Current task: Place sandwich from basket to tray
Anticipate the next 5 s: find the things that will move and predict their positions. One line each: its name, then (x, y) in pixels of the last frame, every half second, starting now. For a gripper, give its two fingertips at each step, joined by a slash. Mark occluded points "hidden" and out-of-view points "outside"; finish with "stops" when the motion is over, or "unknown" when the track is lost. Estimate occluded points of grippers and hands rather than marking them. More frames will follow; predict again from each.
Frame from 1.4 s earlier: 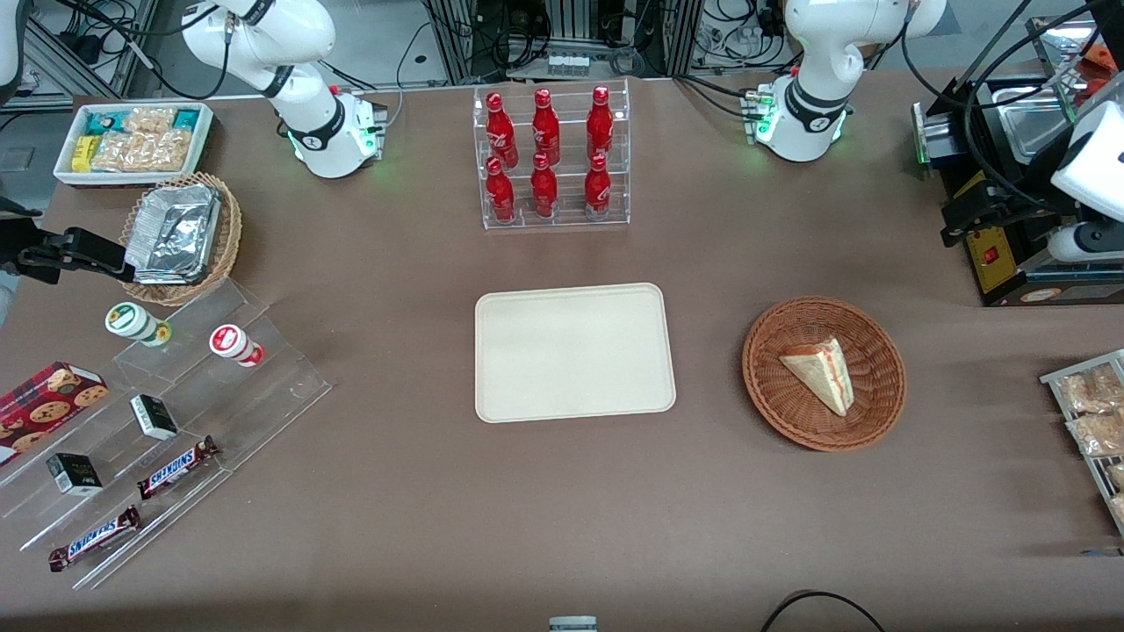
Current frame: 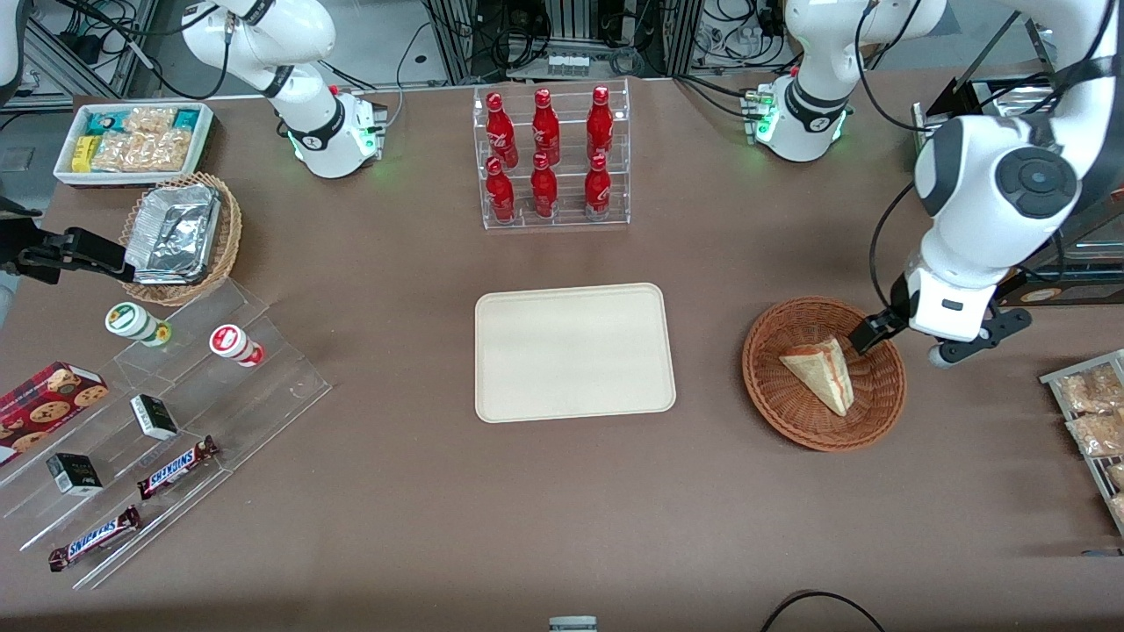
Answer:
triangular sandwich: (822, 374) (822, 374) (822, 374) (820, 379) (837, 353) (729, 348) (634, 351) (578, 352) (573, 350) stops
gripper: (860, 348)/(908, 324) (834, 364)/(867, 335) (814, 377)/(846, 349) (808, 381)/(827, 364) (833, 346)/(843, 339) (721, 317)/(732, 313) (602, 324)/(612, 322) (568, 332)/(578, 332) (564, 336)/(573, 336) (545, 339)/(585, 338) (585, 326)/(640, 315)

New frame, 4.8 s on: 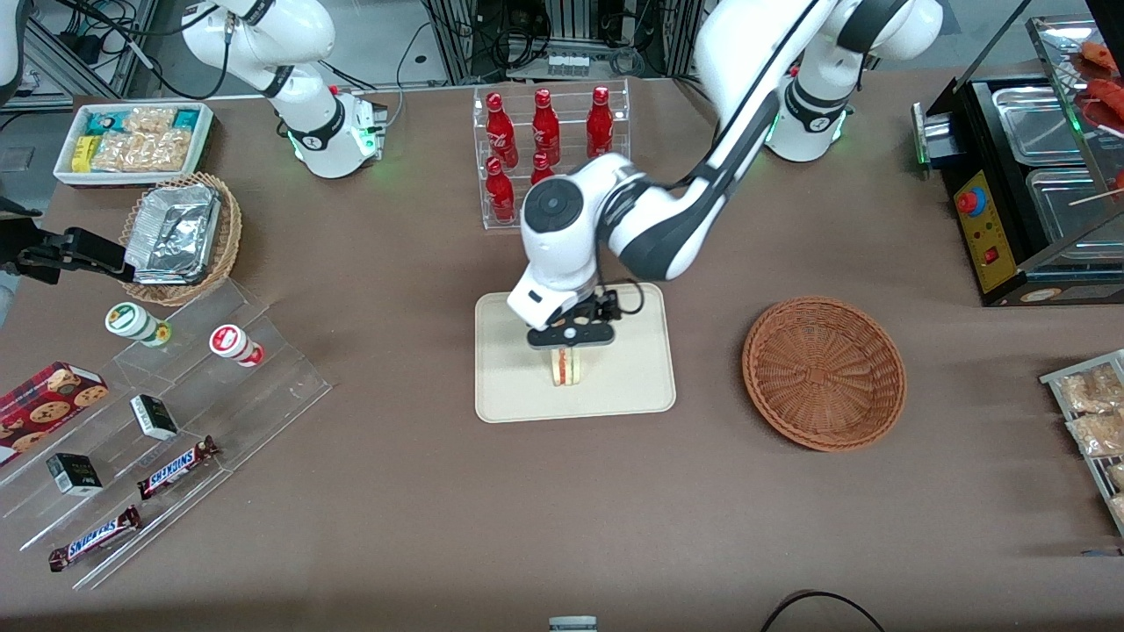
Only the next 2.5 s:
gripper: (551, 330)/(602, 325) (653, 321)/(713, 302) (818, 262)/(885, 252) (925, 238)/(998, 239) (931, 248)/(1006, 253) (926, 260)/(1004, 267)

